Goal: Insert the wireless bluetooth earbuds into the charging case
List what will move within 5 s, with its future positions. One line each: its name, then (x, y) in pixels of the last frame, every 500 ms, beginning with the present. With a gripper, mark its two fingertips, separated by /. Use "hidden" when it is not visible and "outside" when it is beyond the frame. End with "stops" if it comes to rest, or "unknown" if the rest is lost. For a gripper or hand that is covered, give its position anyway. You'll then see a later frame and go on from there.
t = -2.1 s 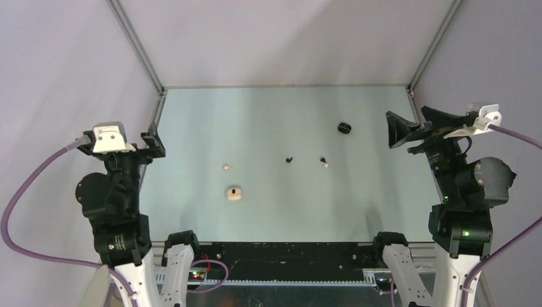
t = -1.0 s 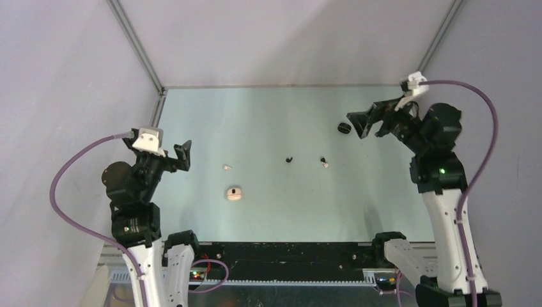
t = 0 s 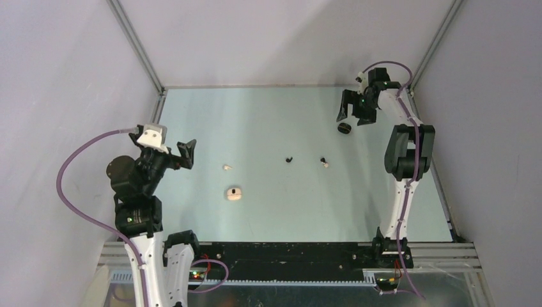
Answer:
black charging case: (344, 128) (344, 128) (344, 128) (343, 128) (342, 129) (337, 129) (337, 129) (337, 129) (335, 131) (332, 133) (326, 134)
robot's right gripper: (338, 120)/(357, 123) (333, 122)/(351, 127) (333, 117)/(352, 121) (330, 122)/(349, 126) (322, 133)/(340, 136) (317, 136)/(336, 134) (330, 112)/(347, 99) (321, 125)/(338, 117) (326, 127)/(342, 124) (323, 133)/(336, 132) (324, 138)/(332, 138)

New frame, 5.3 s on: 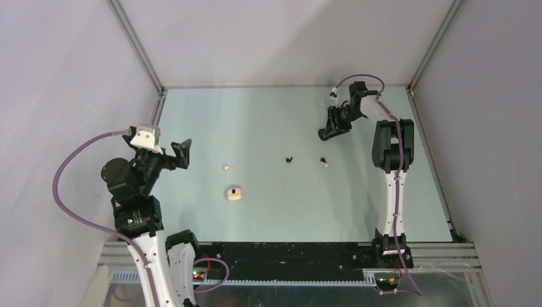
black charging case: (324, 134) (312, 129) (307, 127) (307, 127) (307, 128) hidden hidden hidden hidden hidden hidden
robot's left gripper: (160, 132)/(190, 138) (163, 132)/(191, 138) (167, 132)/(194, 139) (167, 132)/(194, 139) (167, 132)/(194, 139) (166, 130)/(192, 135) (206, 107)/(227, 114) (248, 116)/(262, 128) (264, 131)/(274, 141) (271, 137)/(277, 146) (273, 141)/(277, 147)
robot's right gripper: (324, 136)/(330, 136) (324, 136)/(325, 136) (308, 123)/(323, 114) (304, 130)/(315, 114) (306, 134)/(314, 121) (308, 138)/(312, 130) (298, 125)/(304, 113) (286, 144)/(291, 131) (282, 148)/(287, 135) (280, 151)/(285, 137) (277, 151)/(282, 138)

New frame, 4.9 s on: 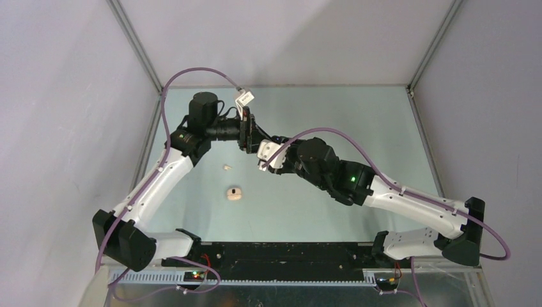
black charging case: hidden hidden (271, 148) (273, 162) (274, 169) (274, 169) (275, 170) (274, 171) (275, 170) (275, 165) (272, 166)
robot's left gripper: (273, 140)/(277, 147) (274, 143)/(276, 145) (270, 146)/(271, 149) (271, 164)/(272, 167) (272, 168)/(272, 172) (272, 169)/(273, 172) (273, 169)/(273, 172) (274, 171)/(274, 175) (272, 160)/(276, 182) (274, 162)/(277, 182) (275, 170)/(276, 178)
robot's right gripper: (278, 152)/(283, 139) (277, 150)/(282, 136) (282, 156)/(292, 125) (287, 180)/(286, 156) (281, 180)/(281, 165) (277, 184)/(276, 170) (279, 181)/(279, 167) (278, 176)/(278, 170) (280, 175)/(280, 169) (278, 169)/(278, 163) (275, 170)/(275, 164)

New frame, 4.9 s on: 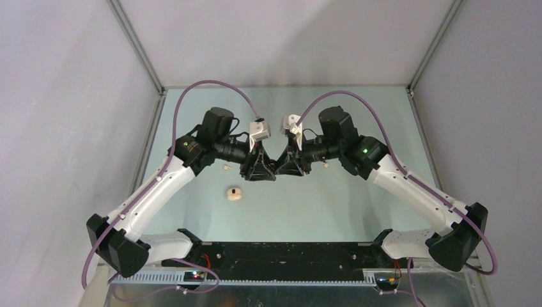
robot's right gripper: (275, 170)/(276, 164) (275, 170)/(275, 164) (275, 169)/(276, 163) (275, 169)/(276, 164) (274, 170)/(274, 165) (274, 171)/(274, 164) (276, 170)/(278, 157) (281, 163)/(284, 149) (281, 165)/(284, 149) (276, 166)/(280, 150) (280, 158)/(286, 142)

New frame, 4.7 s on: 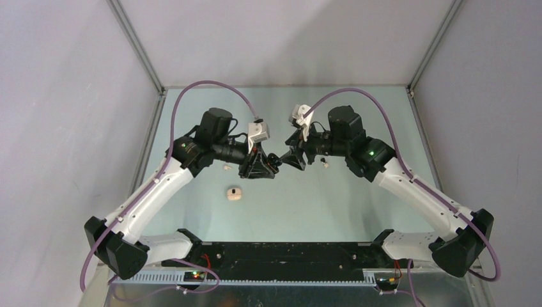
robot's right gripper: (279, 158)/(285, 143) (283, 162)/(289, 142) (303, 143)/(313, 126) (296, 144)/(306, 134) (326, 143)/(336, 140) (330, 151)/(338, 145) (327, 162)/(334, 155) (326, 167)/(332, 159) (326, 156)/(332, 149) (320, 158)/(322, 150) (321, 162)/(323, 154)

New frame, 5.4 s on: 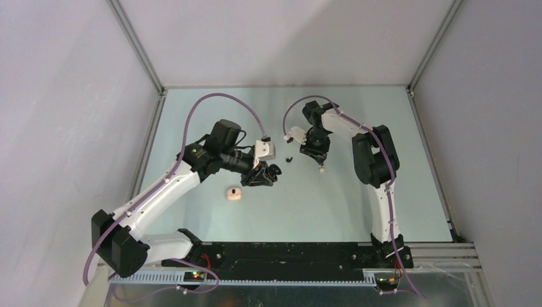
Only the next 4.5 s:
black charging case: (273, 171) (274, 172) (277, 170) (281, 150) (279, 148) (278, 147) (276, 139) (265, 138) hidden hidden
robot's left gripper: (273, 178)/(274, 184) (274, 179)/(274, 185) (277, 177)/(278, 182) (282, 159)/(284, 164) (281, 156)/(283, 159) (281, 156)/(282, 161) (282, 146)/(283, 151) stops
robot's right gripper: (320, 163)/(322, 156) (320, 162)/(321, 159) (326, 142)/(327, 139) (320, 113)/(323, 110) (299, 116)/(302, 113) (294, 130)/(297, 127) (295, 135)/(297, 130) (295, 137)/(296, 132) (284, 139)/(285, 135) (282, 135)/(283, 131)

